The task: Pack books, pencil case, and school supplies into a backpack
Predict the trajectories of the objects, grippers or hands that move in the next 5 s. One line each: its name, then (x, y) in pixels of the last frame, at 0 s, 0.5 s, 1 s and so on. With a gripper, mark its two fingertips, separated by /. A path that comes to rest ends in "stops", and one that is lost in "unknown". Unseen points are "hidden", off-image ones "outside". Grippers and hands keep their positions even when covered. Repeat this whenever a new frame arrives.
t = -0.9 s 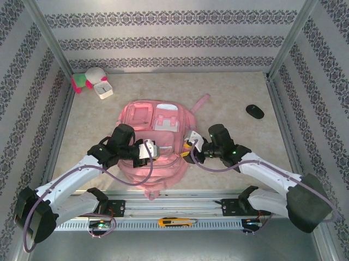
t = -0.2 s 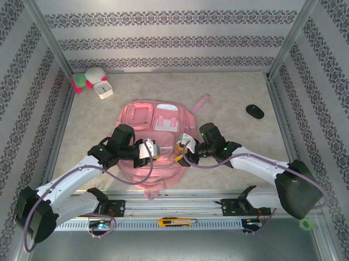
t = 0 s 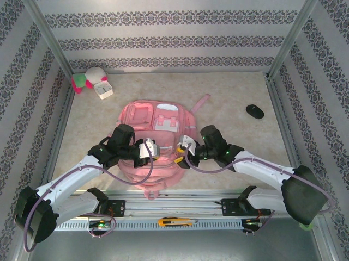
pink backpack: (156, 144) (156, 144) (156, 143) (155, 143) (155, 143) (155, 140) (165, 129) (179, 119) stops
robot's left gripper: (160, 156)/(160, 156) (160, 156)/(160, 156) (160, 156)/(160, 156) (160, 150)/(161, 158) (129, 134)/(141, 136) (126, 161)/(136, 161) (138, 150)/(147, 149) (155, 134)/(163, 133) (113, 103)/(136, 104) (98, 134)/(119, 135) (97, 119)/(116, 117)
robot's right gripper: (174, 161)/(176, 152) (174, 155)/(176, 150) (179, 149)/(179, 149) (178, 145)/(180, 143) (171, 135)/(183, 129) (174, 155)/(186, 151) (184, 140)/(195, 141) (199, 129)/(210, 133) (224, 103)/(244, 104) (226, 137)/(245, 136) (224, 123)/(243, 123)

